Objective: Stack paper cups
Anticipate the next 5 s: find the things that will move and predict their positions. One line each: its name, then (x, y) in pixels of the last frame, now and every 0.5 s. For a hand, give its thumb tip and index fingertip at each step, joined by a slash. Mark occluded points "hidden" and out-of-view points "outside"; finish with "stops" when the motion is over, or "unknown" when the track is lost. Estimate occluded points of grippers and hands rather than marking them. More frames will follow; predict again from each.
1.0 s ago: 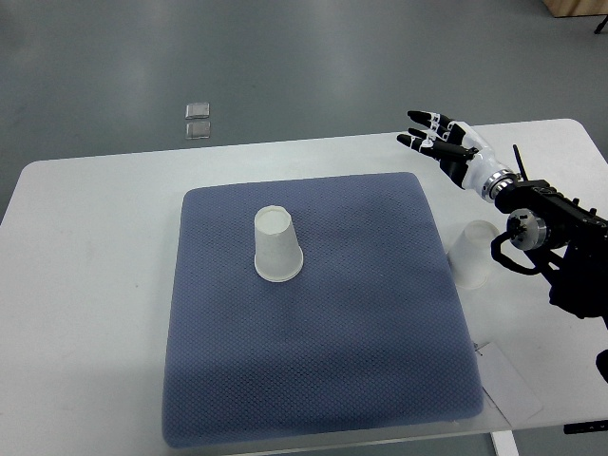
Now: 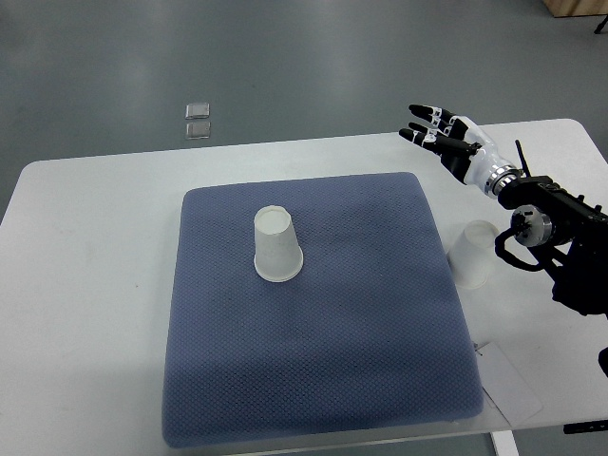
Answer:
white paper cup: (474, 255) (474, 255) (474, 255) (474, 255) (474, 255) (474, 255) (474, 255) (474, 255) (474, 255) (469, 235) (456, 187)
five-fingered robot hand: (414, 140)/(409, 107) (422, 129)/(417, 96) (468, 122)/(455, 86) (484, 165)/(463, 131) (499, 209)/(471, 175) (501, 233)/(470, 200) (494, 243)/(463, 211) (491, 254)/(460, 223) (488, 261)/(457, 233) (481, 241)/(452, 215) (468, 194)/(440, 167)

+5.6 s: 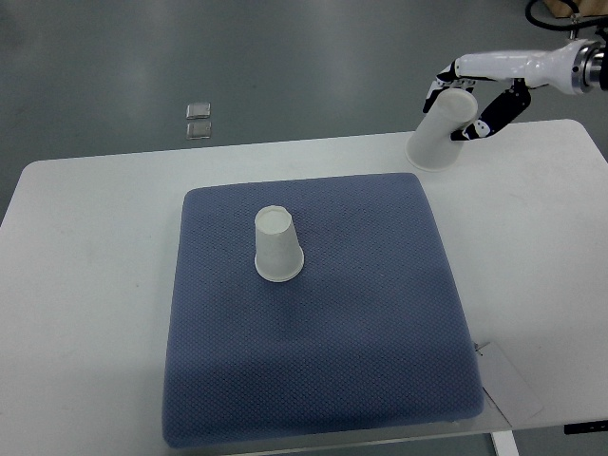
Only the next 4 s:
white paper cup: (441, 130) (316, 135) (272, 194) (265, 201) (277, 211) (275, 228) (277, 239) stops
five-fingered robot hand: (452, 137)/(426, 111) (329, 140)/(294, 117) (282, 198)/(246, 180) (274, 204)/(239, 186) (285, 213)/(253, 196) (297, 222)/(255, 199) (313, 168)/(275, 137) (401, 107)/(396, 72) (446, 101)/(458, 76)

